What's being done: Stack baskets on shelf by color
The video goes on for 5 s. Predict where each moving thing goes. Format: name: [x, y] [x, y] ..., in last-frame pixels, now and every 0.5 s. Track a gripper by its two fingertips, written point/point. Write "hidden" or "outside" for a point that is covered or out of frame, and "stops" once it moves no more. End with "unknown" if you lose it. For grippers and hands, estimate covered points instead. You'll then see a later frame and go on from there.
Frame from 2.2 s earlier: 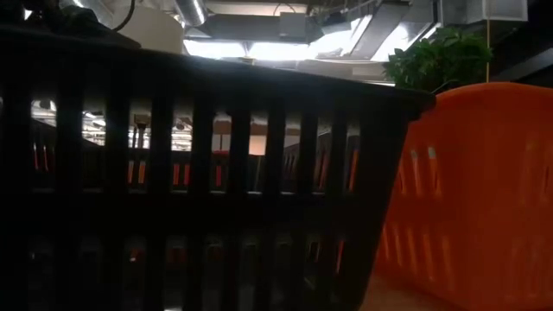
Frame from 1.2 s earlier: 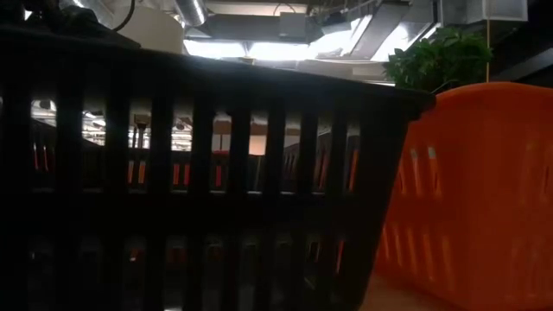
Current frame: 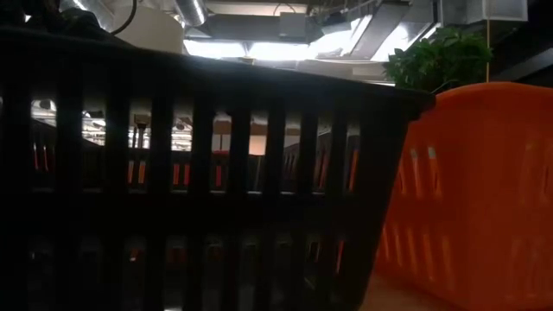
black slotted basket: hidden hidden [471, 17] [394, 17] [371, 42] [394, 69] [399, 83] stops
right gripper: outside outside outside outside [380, 48]/[376, 41] [385, 59]/[379, 51] [391, 73]/[383, 65] outside outside outside outside

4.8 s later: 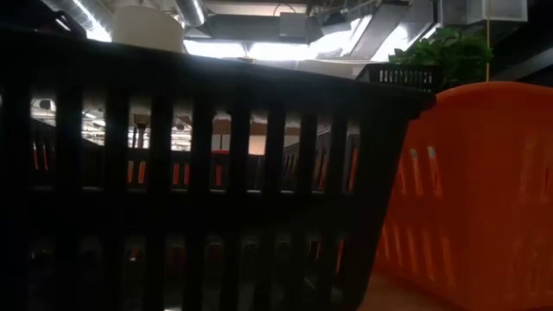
orange slotted basket: [91, 173] [80, 161] [69, 149] [79, 121] [170, 26] [203, 33] [222, 65] hidden hidden hidden hidden
left gripper: outside outside outside [65, 117]/[73, 117] outside outside [216, 79]/[225, 78] [216, 73]/[224, 72] [215, 63]/[223, 61] [215, 53]/[221, 51] outside

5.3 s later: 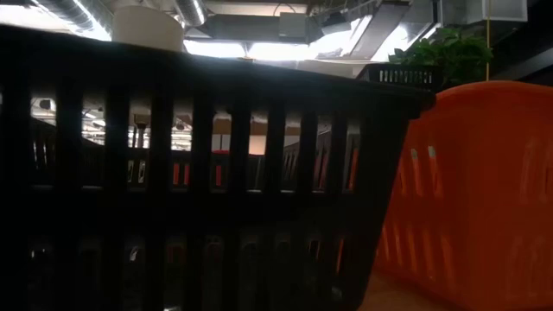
orange slotted basket: [480, 197] [480, 197] [480, 197] [480, 197] [480, 197] [482, 195] [471, 119] hidden hidden [240, 24] [238, 31]
right gripper: outside outside outside outside outside outside outside outside outside [233, 4]/[239, 2] [232, 18]/[238, 15]

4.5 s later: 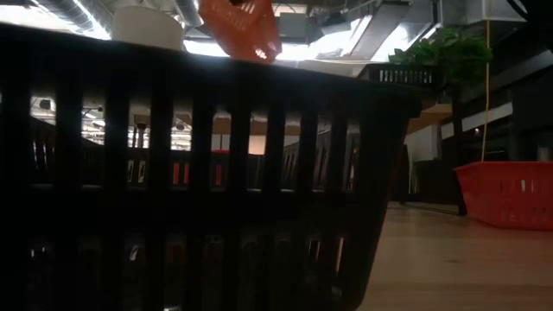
orange slotted basket: [240, 24] [238, 31] [236, 38] [233, 46] [232, 50] [232, 50] [231, 61] [230, 79] stops
right gripper: [233, 4]/[239, 2] [232, 18]/[238, 15] [231, 32]/[236, 28] [226, 32]/[233, 29] [214, 16]/[223, 17] [209, 20]/[219, 19] [210, 28]/[219, 26] [207, 16]/[219, 17] outside outside outside

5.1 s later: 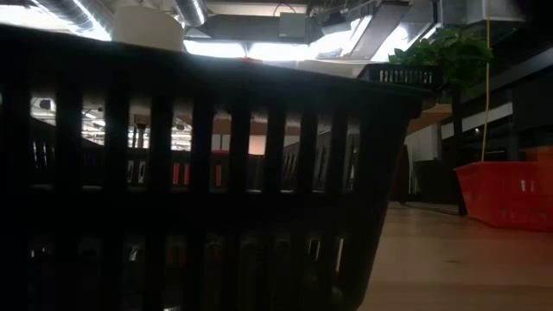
black slotted basket: [194, 177] [181, 177] [181, 177] [148, 175] [134, 175] [134, 175] [134, 175] [134, 175] [134, 175] [117, 173] [104, 173]
orange slotted basket: [546, 186] [484, 192] [484, 192] [445, 193] [431, 194] [432, 194] [432, 194] [432, 194] [432, 194] [409, 192] [400, 165]
red slotted basket: [514, 194] hidden hidden [301, 187] [301, 187] [301, 187] [301, 187] [301, 187] [301, 187] [293, 188] [289, 188]
left gripper: outside outside outside outside outside outside outside outside [416, 88]/[473, 10] [420, 132]/[406, 124] [408, 142]/[369, 155]
right gripper: outside outside outside [480, 108]/[493, 108] [450, 65]/[461, 65] outside outside outside outside outside outside

